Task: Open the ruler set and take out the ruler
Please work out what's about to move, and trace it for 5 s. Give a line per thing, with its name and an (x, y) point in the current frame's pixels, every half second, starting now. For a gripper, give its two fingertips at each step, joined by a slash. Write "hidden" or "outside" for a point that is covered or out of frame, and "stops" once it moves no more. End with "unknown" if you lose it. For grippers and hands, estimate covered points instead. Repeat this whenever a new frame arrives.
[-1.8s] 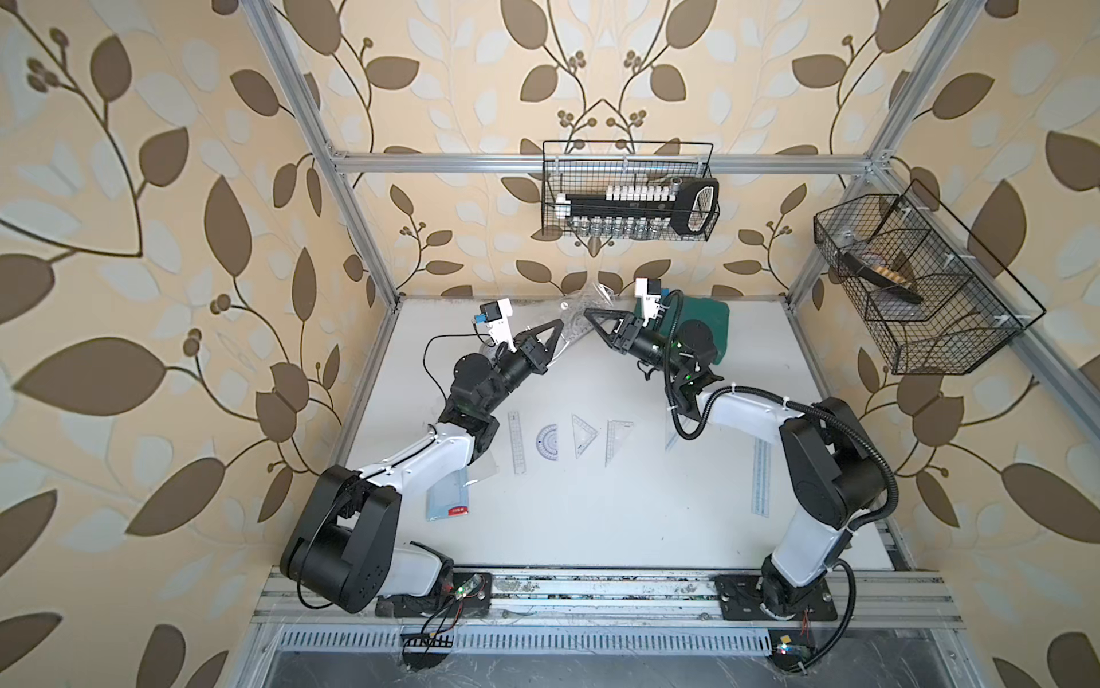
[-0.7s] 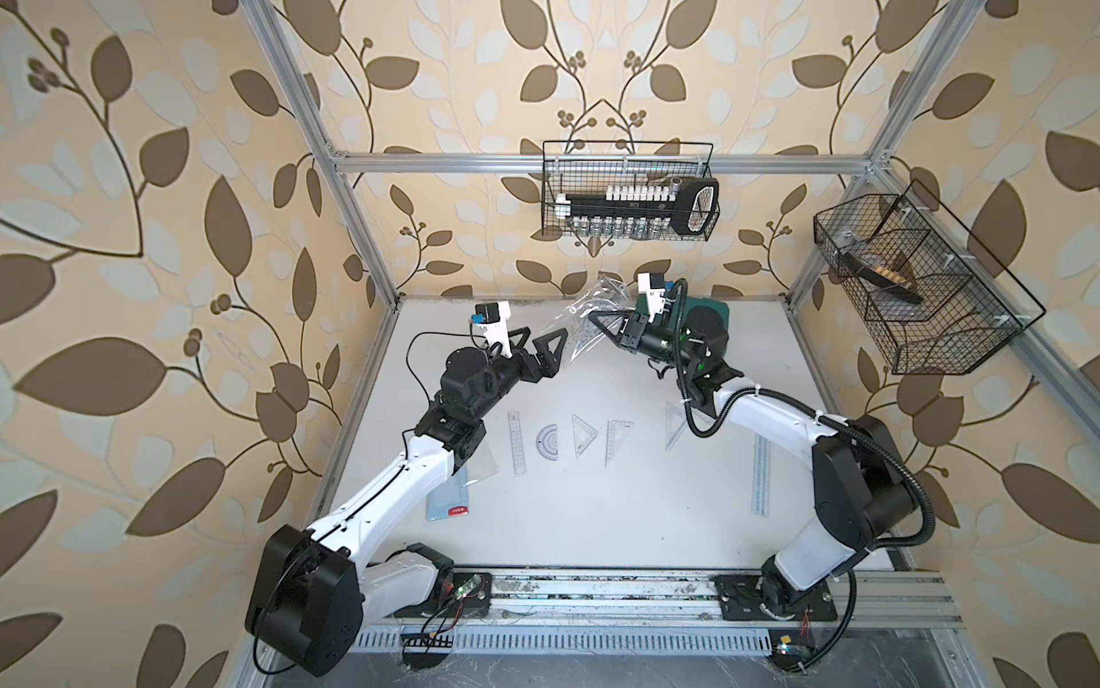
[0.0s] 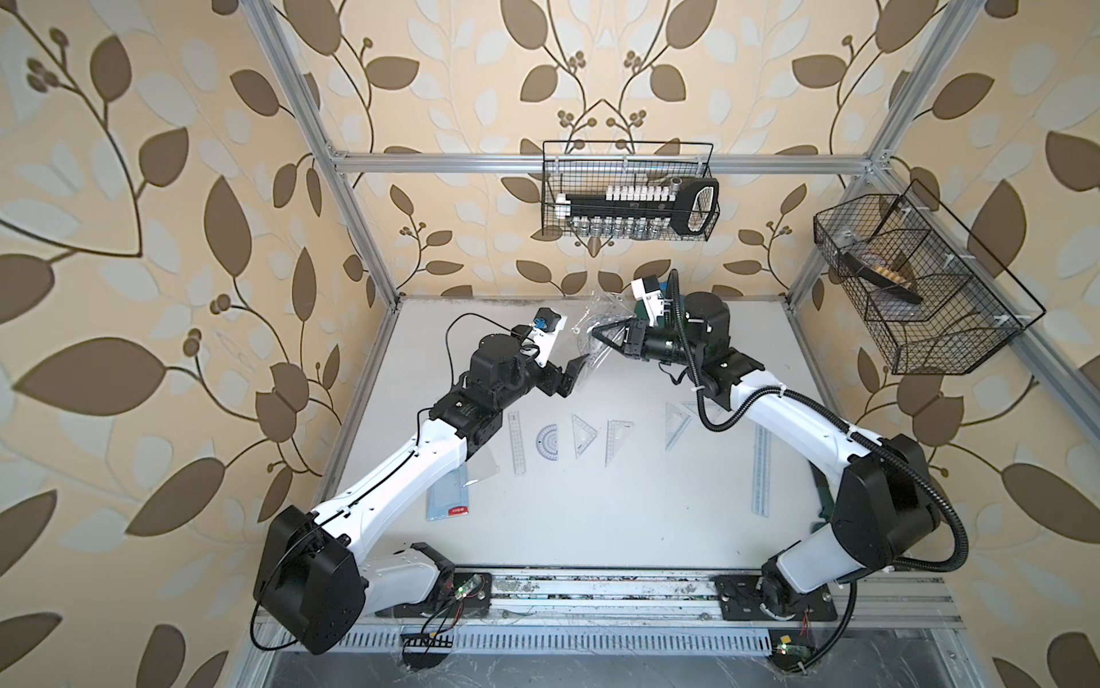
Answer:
clear plastic ruler pouch: (600, 327) (598, 333) (597, 339) (595, 343) (592, 350) (593, 356) (595, 358) (595, 355) (596, 354) (596, 354) (582, 350)
robot's left gripper: (549, 331)/(587, 357) (544, 326)/(570, 344) (561, 332)/(565, 336) (562, 336)/(563, 337) (557, 332)/(563, 336) (556, 320)/(583, 335) (561, 333)/(593, 350) (558, 331)/(580, 342) (569, 337)/(581, 344) (576, 342)/(577, 343) (564, 341)/(565, 342)

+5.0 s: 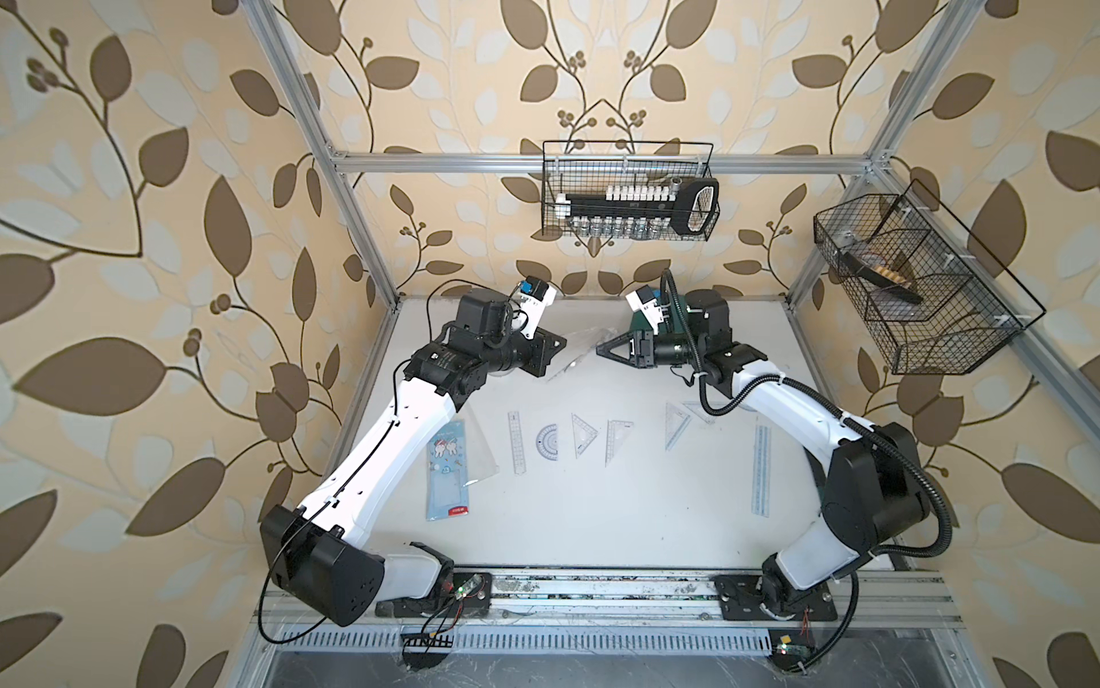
clear plastic ruler pouch: (581, 349) (553, 377) (544, 390) (548, 392) stops
robot's left gripper: (562, 342)/(564, 342) (540, 362)/(542, 362) (550, 373)/(552, 373) (547, 368)/(549, 367) (549, 366)/(551, 366) (551, 366)/(553, 366) stops
robot's right gripper: (598, 350)/(603, 352) (605, 357)/(615, 359) (562, 378)/(562, 378) (570, 384)/(571, 384) (572, 380)/(572, 380) (573, 374)/(574, 374) (571, 375)/(574, 375) (570, 374)/(577, 374) (566, 373)/(570, 373) (563, 372)/(564, 372) (556, 370)/(559, 370)

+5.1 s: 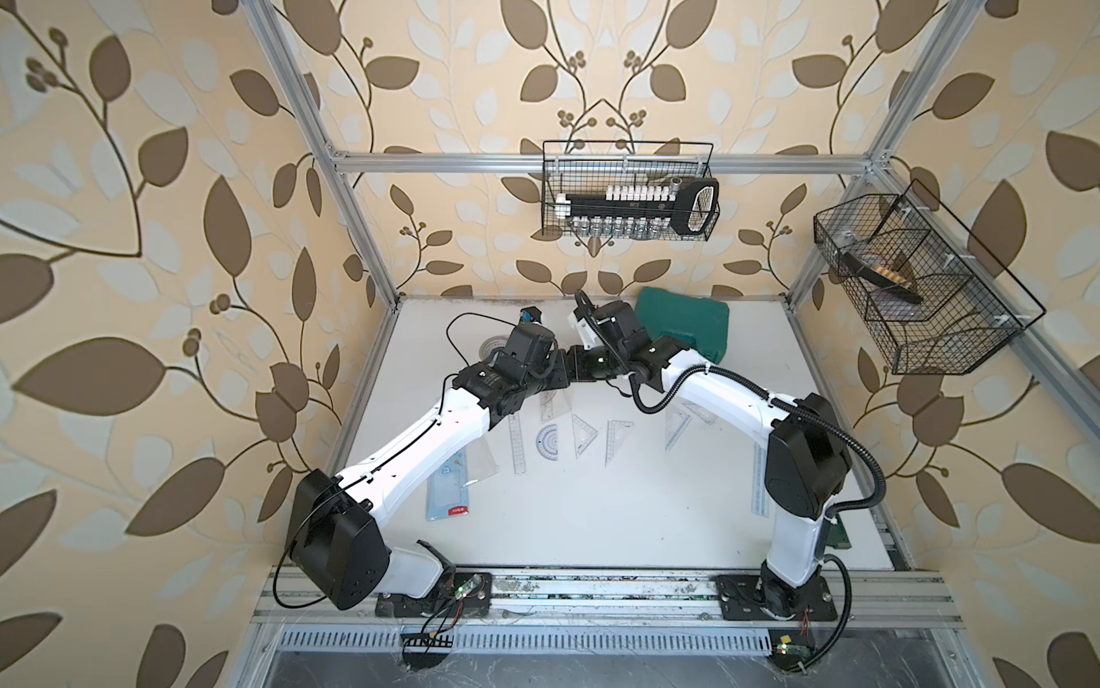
clear plastic ruler pouch: (555, 392) (551, 391) (551, 389) (553, 389) (549, 385) (535, 387) (530, 390) (533, 392) (544, 391) (554, 391) (560, 392)
clear protractor: hidden hidden (557, 372) (560, 367) (596, 359) (613, 377) (620, 386) stops
robot's left gripper: (560, 365)/(561, 365) (556, 361)/(558, 361) (555, 361)/(557, 360) (555, 363)/(556, 363) (548, 357)/(550, 357) (529, 358)/(531, 358) (533, 364)/(535, 364) (539, 368)/(541, 368) (546, 365)/(547, 365) (552, 367)/(554, 367) (557, 367)/(559, 367)
robot's right gripper: (555, 369)/(559, 369) (554, 379)/(558, 379) (555, 379)/(556, 379) (563, 368)/(563, 368) (608, 355)/(608, 355) (619, 371)/(619, 371) (633, 375)/(638, 378) (613, 350)/(617, 351) (566, 376)/(566, 376) (571, 370)/(574, 370) (573, 369)/(582, 368)

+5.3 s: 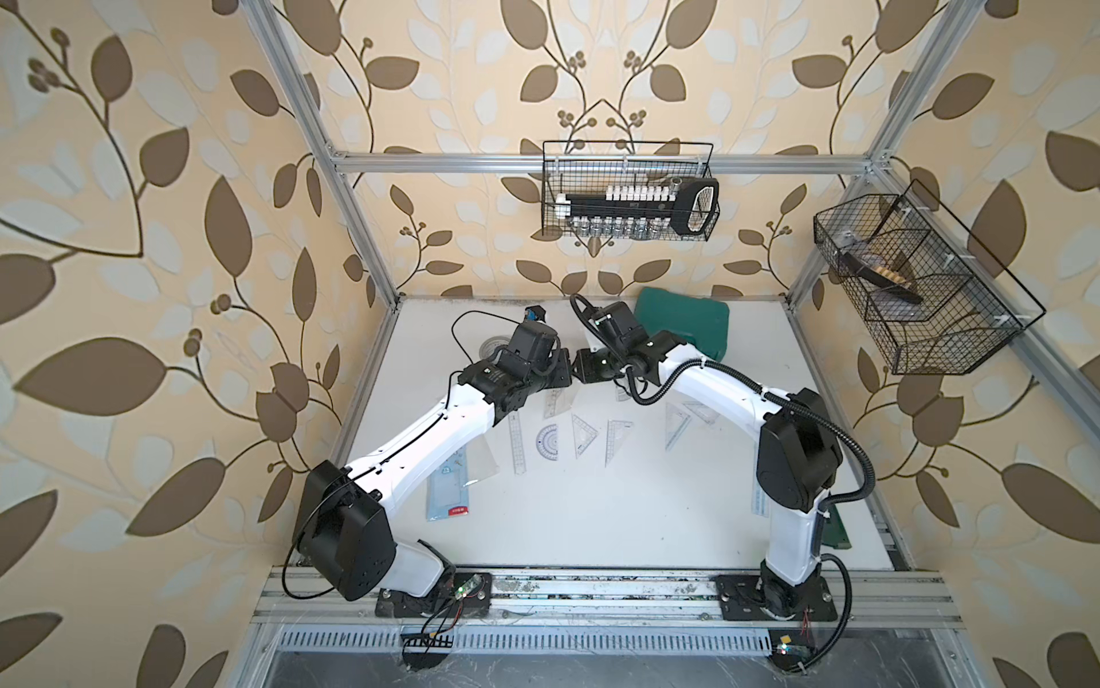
robot's right gripper: (572, 371)/(579, 370) (564, 372)/(567, 371) (554, 371)/(557, 371) (554, 369)/(556, 370) (549, 366)/(551, 366) (551, 377)/(554, 378) (552, 388)/(558, 389) (559, 383)/(568, 385) (563, 378)/(570, 379) (567, 375)/(568, 376) (572, 372)/(573, 372)

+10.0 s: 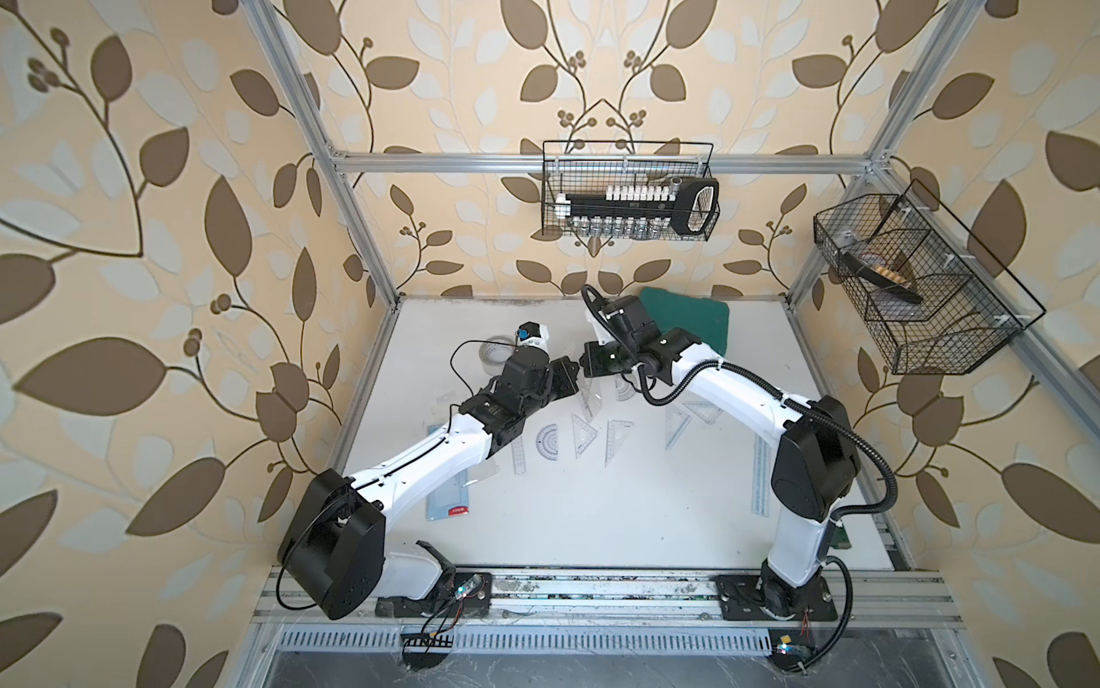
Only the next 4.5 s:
robot's right gripper: (582, 361)/(582, 361) (592, 346)/(592, 346) (604, 357)/(607, 357) (596, 376)/(603, 376) (592, 384)/(599, 384) (592, 379)/(599, 379) (592, 370)/(599, 370) (589, 373)/(598, 373) (586, 369)/(597, 371) (582, 363)/(588, 365)

